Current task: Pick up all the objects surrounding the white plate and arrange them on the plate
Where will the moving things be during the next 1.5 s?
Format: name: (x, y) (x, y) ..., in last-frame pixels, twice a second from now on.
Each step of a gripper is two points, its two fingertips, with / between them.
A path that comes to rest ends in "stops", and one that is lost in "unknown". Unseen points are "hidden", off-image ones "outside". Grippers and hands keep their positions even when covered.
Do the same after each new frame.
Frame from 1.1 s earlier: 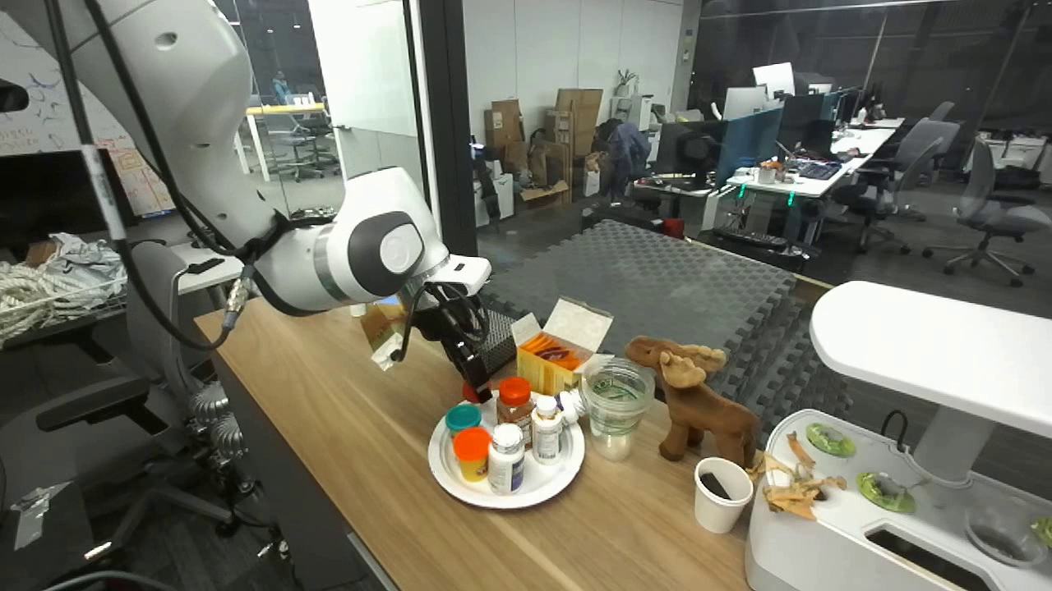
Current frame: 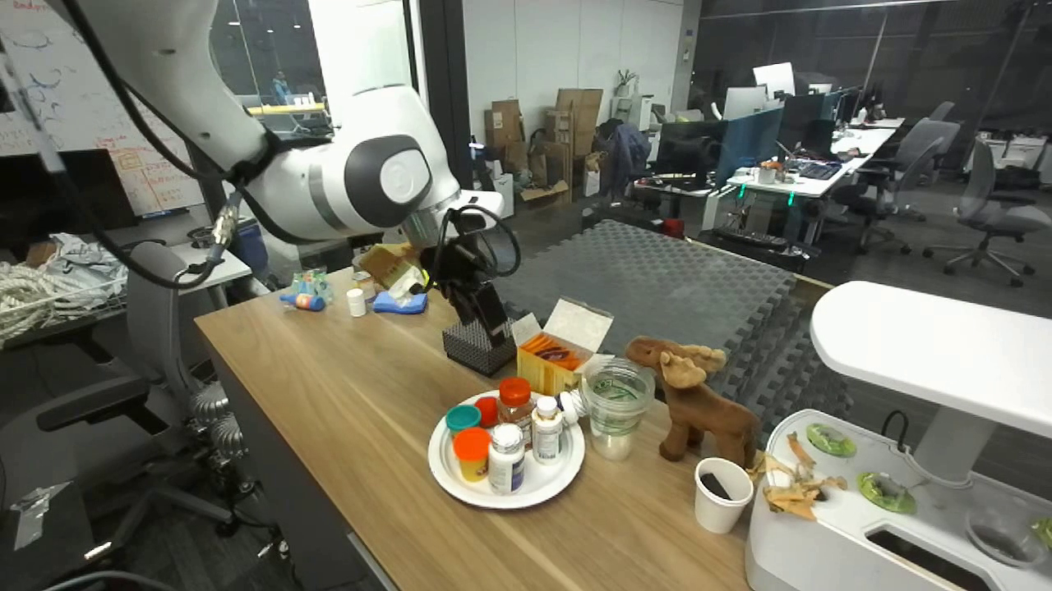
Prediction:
gripper: (498, 341)/(468, 322) (451, 358)/(402, 336) (356, 414)/(288, 378) (344, 414)/(273, 376)

